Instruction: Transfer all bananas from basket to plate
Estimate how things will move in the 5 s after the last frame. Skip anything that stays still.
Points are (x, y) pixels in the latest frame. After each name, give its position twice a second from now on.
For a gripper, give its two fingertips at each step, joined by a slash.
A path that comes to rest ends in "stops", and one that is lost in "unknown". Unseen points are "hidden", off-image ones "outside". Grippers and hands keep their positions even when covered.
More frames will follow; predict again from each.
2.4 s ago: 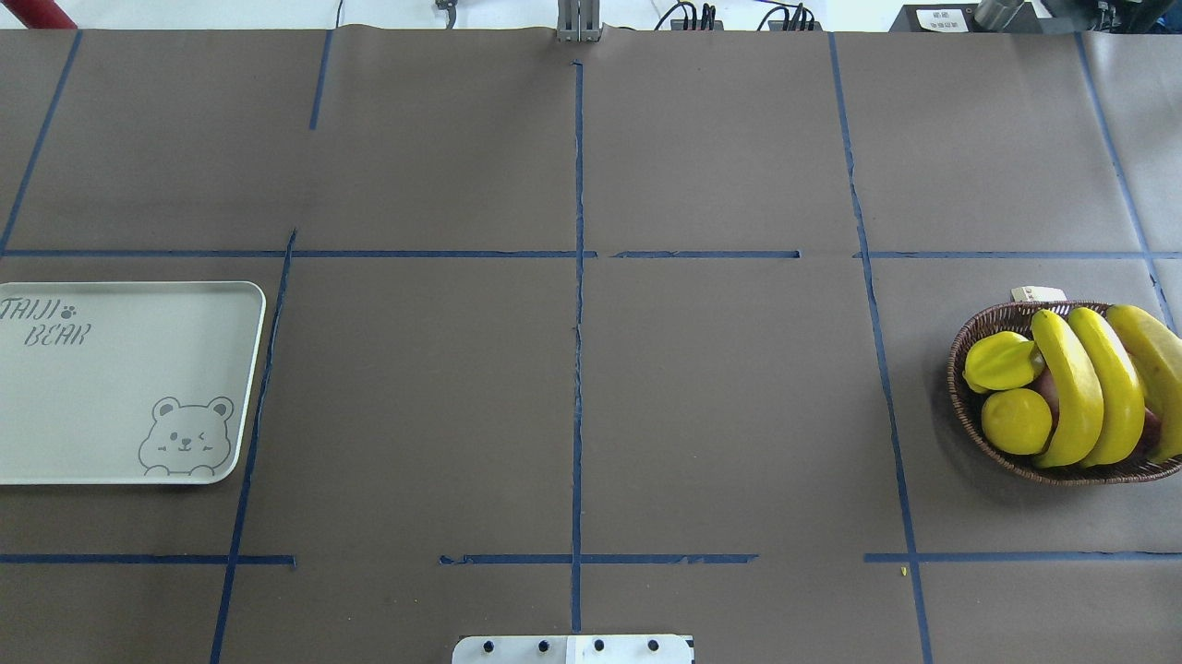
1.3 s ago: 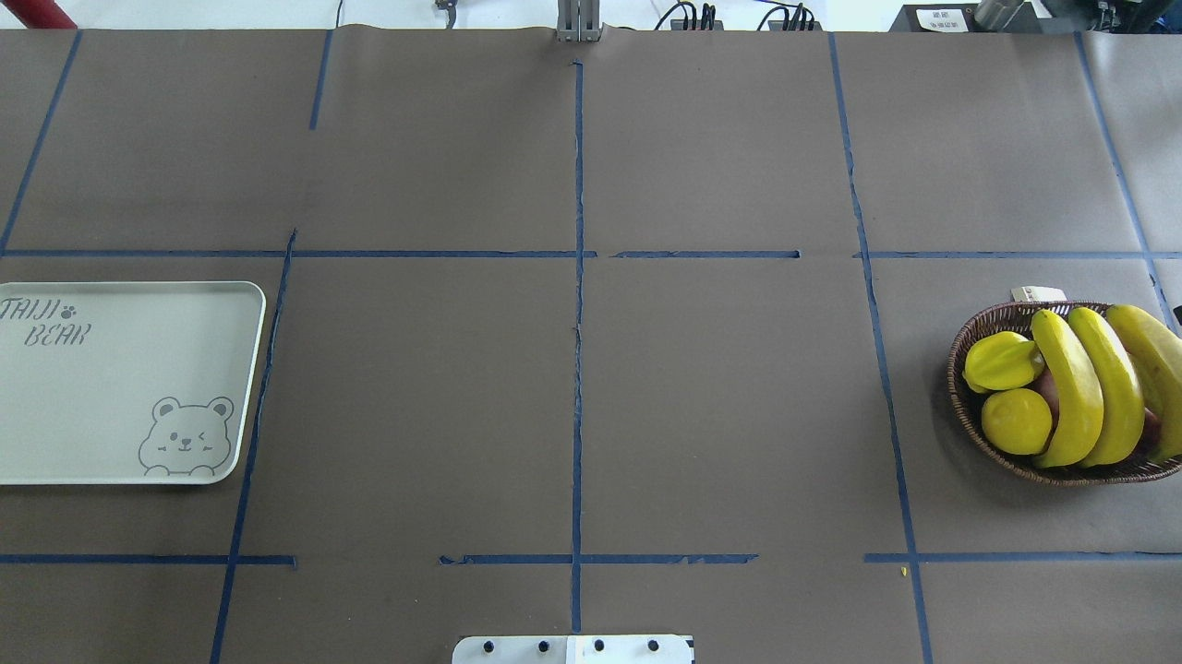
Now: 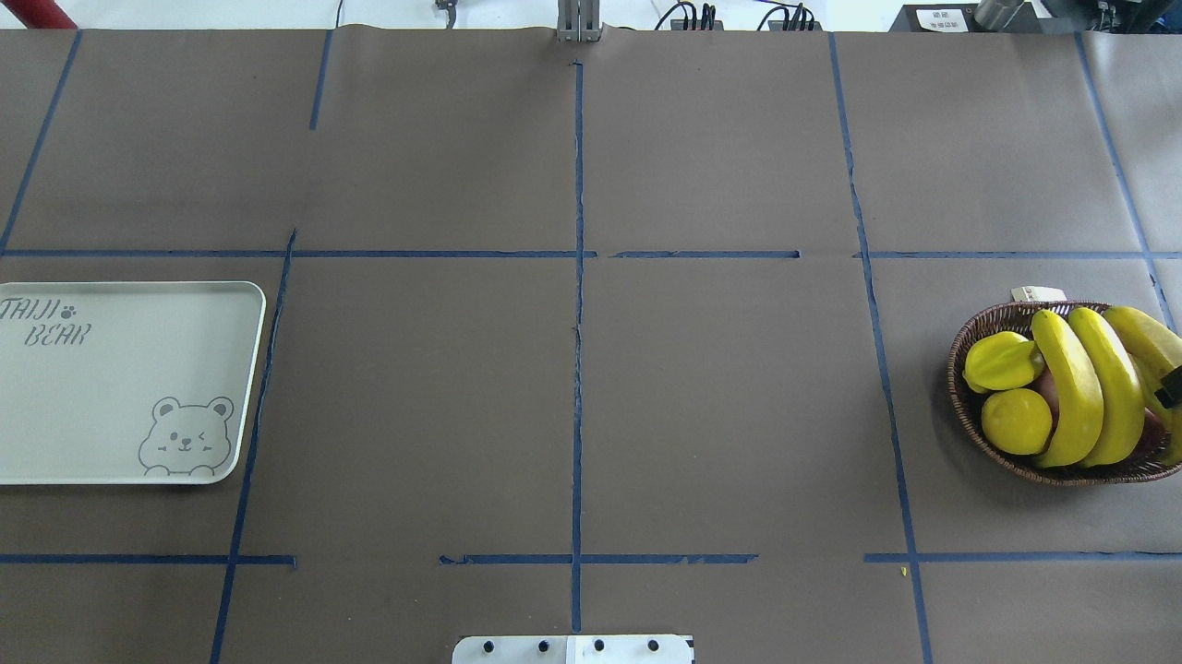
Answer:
yellow banana: (1158, 373) (1158, 349) (1141, 294) (965, 263) (798, 247) (658, 261) (576, 282) (544, 293) (529, 301) (524, 306) (522, 307)
robot's left gripper: outside outside outside outside (12, 201)/(73, 205) (216, 231)/(279, 214) (367, 236)/(428, 201) (441, 250)/(495, 204) (493, 284)/(549, 241) (509, 292)/(562, 253) (529, 283)/(552, 267)
robot's right gripper: (1169, 402)/outside (1170, 376)/outside (1117, 301)/(1146, 292) (931, 264)/(955, 252) (750, 269)/(776, 262) (636, 288)/(661, 287) (547, 310)/(574, 314) (518, 319)/(546, 323) (505, 321)/(533, 326) stops

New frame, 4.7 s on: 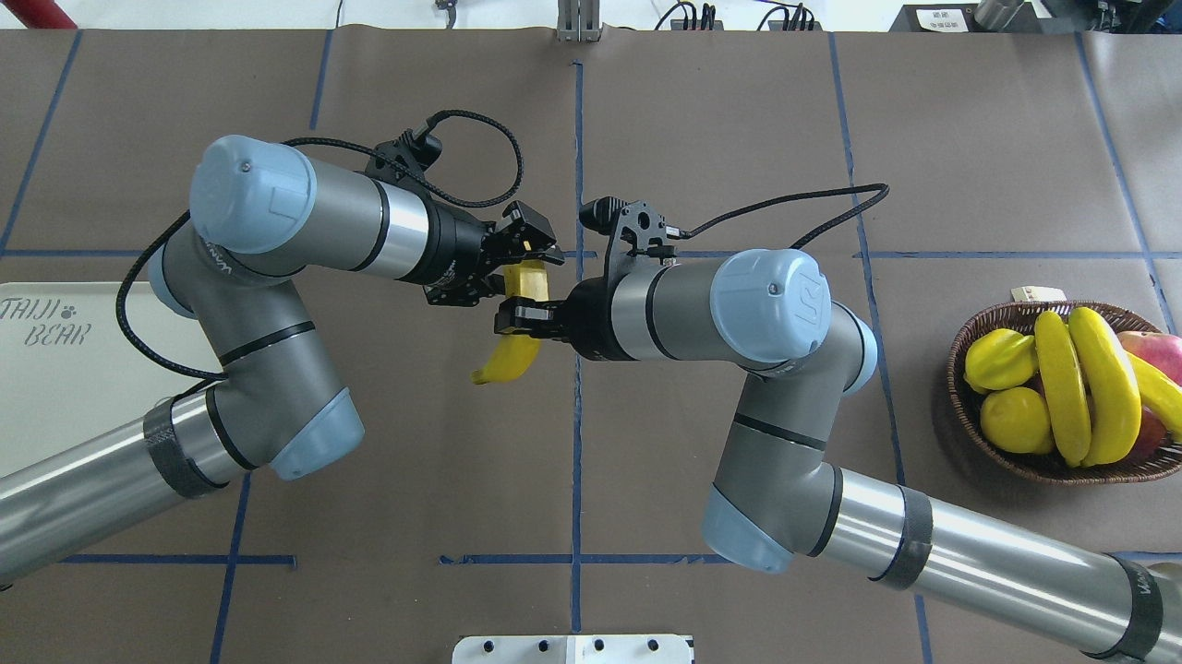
yellow banana: (523, 306) (521, 308) (477, 298) (347, 278) (230, 301) (114, 325) (14, 345) (19, 350) stops
robot's left gripper: (515, 291)/(561, 257) (530, 281)/(550, 266) (506, 272)/(526, 257) (346, 242)/(364, 227) (147, 292)/(170, 284) (34, 336)/(59, 332) (1, 338)/(42, 333) outside/(56, 317) outside/(63, 283) (2, 293)/(68, 277) (3, 293)/(69, 276)
robot's right gripper: (499, 323)/(527, 327) (495, 322)/(533, 328) (492, 308)/(560, 321) (565, 279)/(635, 295) (649, 263)/(723, 267) (696, 244)/(770, 245) (701, 242)/(775, 243) (738, 244)/(812, 243) (891, 298)/(965, 282) (1052, 356)/(1134, 342) (1077, 364)/(1151, 355)

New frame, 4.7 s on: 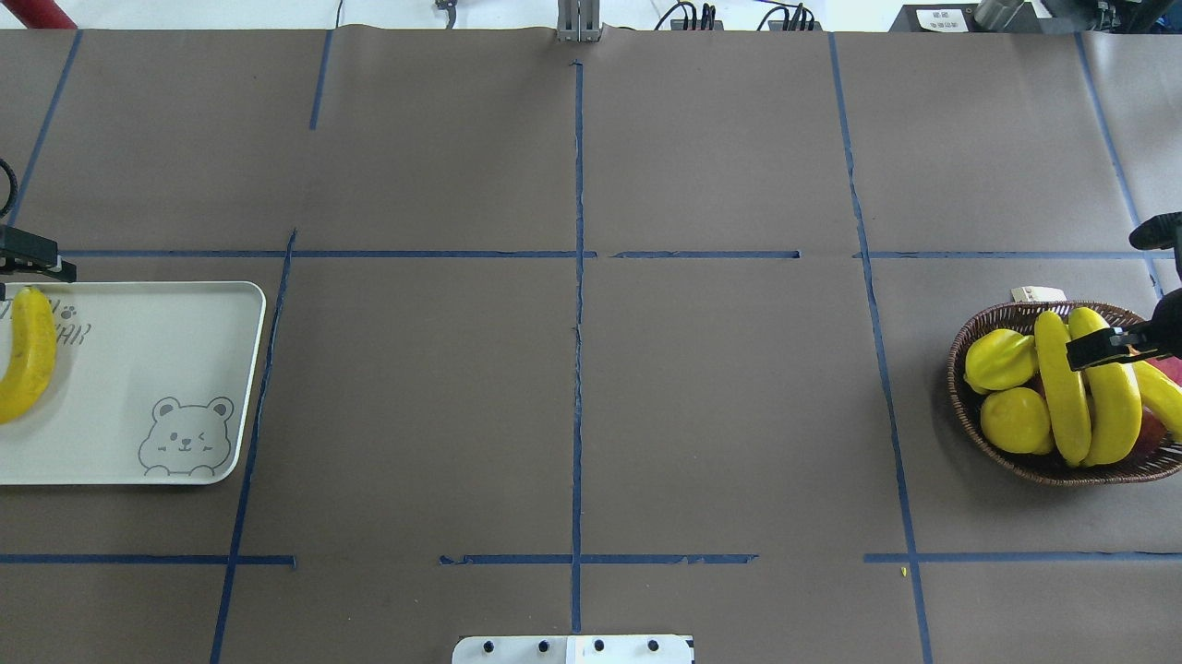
thick yellow banana: (1110, 386) (1110, 386) (1110, 386) (1113, 386) (1117, 386) (1146, 375) (1136, 344) (1038, 301) (882, 301) (726, 301) (598, 303)
robot's left gripper: (3, 293)/(69, 276) (3, 292)/(69, 276) (2, 292)/(69, 276) (3, 291)/(69, 275) (3, 292)/(69, 275) (4, 292)/(70, 275) (13, 289)/(77, 272) (102, 247)/(162, 216) (259, 232)/(315, 189) (398, 241)/(453, 191) (501, 265)/(554, 210)
robot's right gripper: (1072, 361)/(1151, 351) (1080, 366)/(1149, 358) (1087, 376)/(1150, 369) (1089, 388)/(1143, 381) (1098, 389)/(1134, 383) (1128, 388)/(1166, 380) (1122, 344)/(1161, 335) (1009, 295)/(1044, 288) (819, 278)/(853, 275) (669, 287)/(701, 288) (577, 305)/(608, 309)

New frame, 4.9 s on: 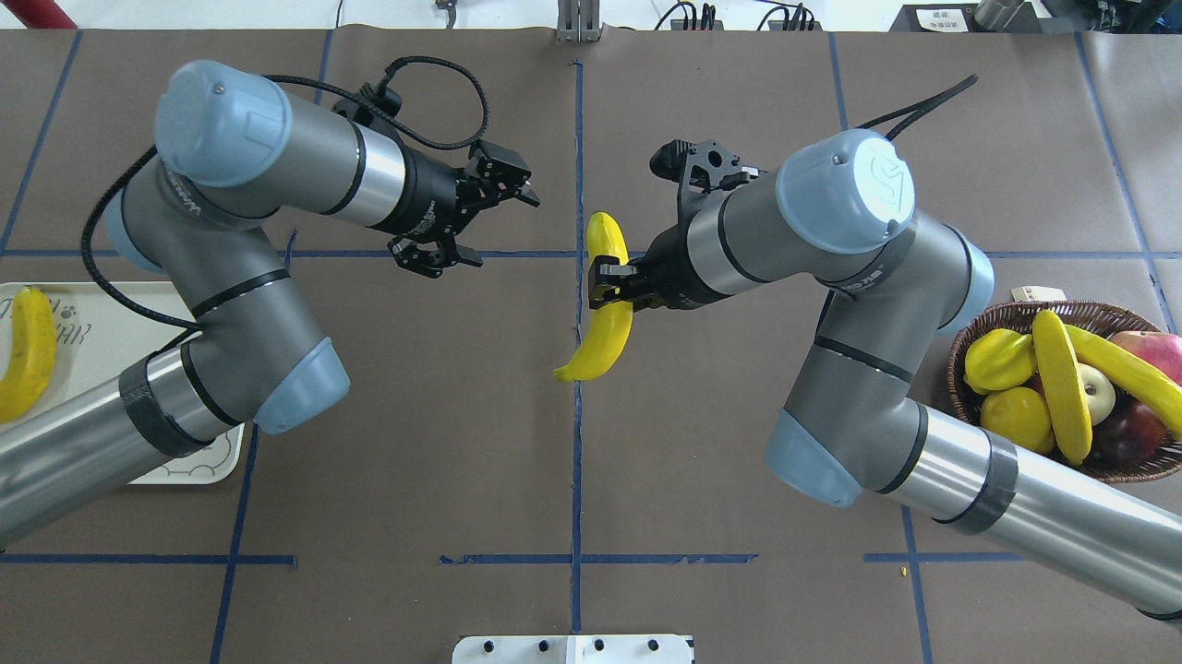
thick yellow banana: (606, 301) (574, 309) (551, 316) (551, 317) (550, 315) (545, 310) (516, 301) (331, 287) (155, 321) (89, 358) (64, 354)
robot's left gripper: (485, 260)/(538, 205) (520, 276)/(573, 222) (527, 285)/(578, 233) (545, 288)/(583, 250) (555, 283)/(581, 257) (555, 276)/(577, 254) (499, 264)/(520, 243) (328, 243)/(347, 221) (147, 291)/(171, 275) (71, 329)/(99, 316) (22, 318)/(76, 295)
robot's right gripper: (589, 301)/(620, 305) (552, 312)/(585, 315) (540, 311)/(573, 315) (540, 310)/(572, 314) (540, 312)/(572, 316) (529, 309)/(586, 316) (552, 273)/(624, 287) (639, 244)/(713, 256) (746, 221)/(824, 215) (797, 219)/(876, 204) (805, 222)/(885, 207)

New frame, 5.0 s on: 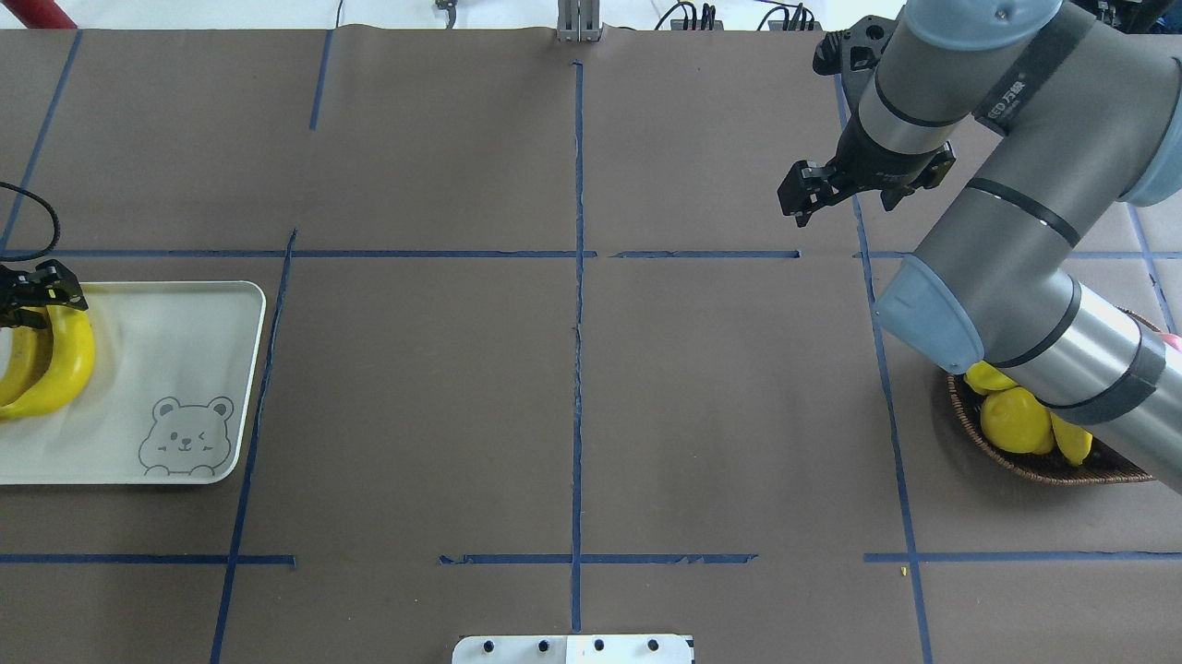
slender yellow banana: (1064, 387) (1064, 387) (1064, 387) (1064, 387) (1064, 387) (1064, 387) (1068, 386) (1078, 383) (1103, 363) (1044, 331) (934, 293)
robot's left gripper: (19, 317)/(75, 293) (7, 294)/(71, 264) (39, 265)/(99, 233) (47, 259)/(107, 228) (50, 258)/(110, 227) (51, 257)/(111, 226) (50, 257)/(110, 226) (52, 256)/(112, 226) (53, 255)/(113, 224) (73, 244)/(131, 212) (197, 230)/(251, 189)
robot's right gripper: (806, 223)/(886, 207) (859, 247)/(939, 226) (1007, 314)/(1087, 283) (1043, 350)/(1125, 318) (1033, 372)/(1109, 342) (1031, 383)/(1097, 355) (1044, 385)/(1099, 361) (1054, 383)/(1095, 364) (1077, 371)/(1113, 354) (1022, 314)/(1060, 296) (821, 276)/(855, 269)

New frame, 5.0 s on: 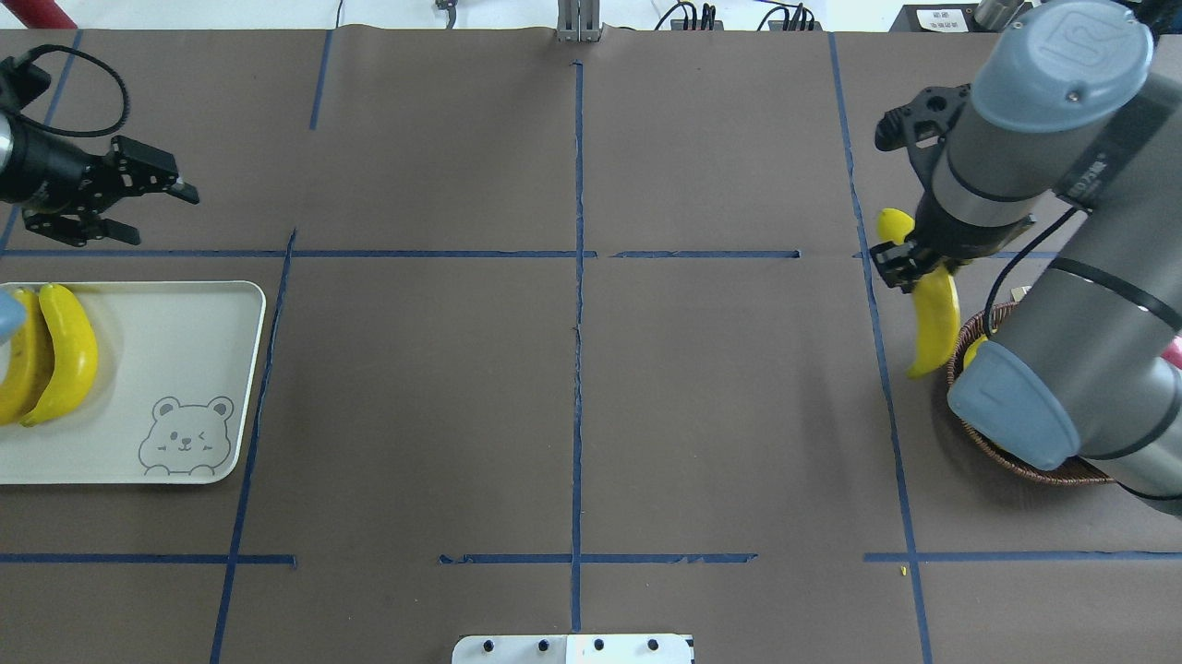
slender yellow banana: (929, 291) (736, 291) (590, 292) (545, 298) (532, 308) (530, 308) (484, 295) (437, 282) (319, 279) (154, 315) (112, 344)
robot's left gripper: (203, 229)/(257, 187) (341, 230)/(392, 178) (453, 254)/(504, 202) (493, 270)/(544, 220) (510, 279)/(558, 232) (523, 273)/(551, 247) (527, 267)/(547, 248) (476, 253)/(495, 235) (307, 235)/(325, 217) (148, 275)/(169, 260) (89, 294)/(116, 280)
robot's right gripper: (813, 276)/(847, 269) (666, 284)/(695, 286) (576, 286)/(605, 290) (535, 291)/(565, 295) (519, 301)/(550, 304) (517, 302)/(548, 305) (510, 300)/(559, 305) (529, 273)/(598, 283) (616, 251)/(687, 257) (718, 241)/(791, 235) (746, 238)/(818, 230)

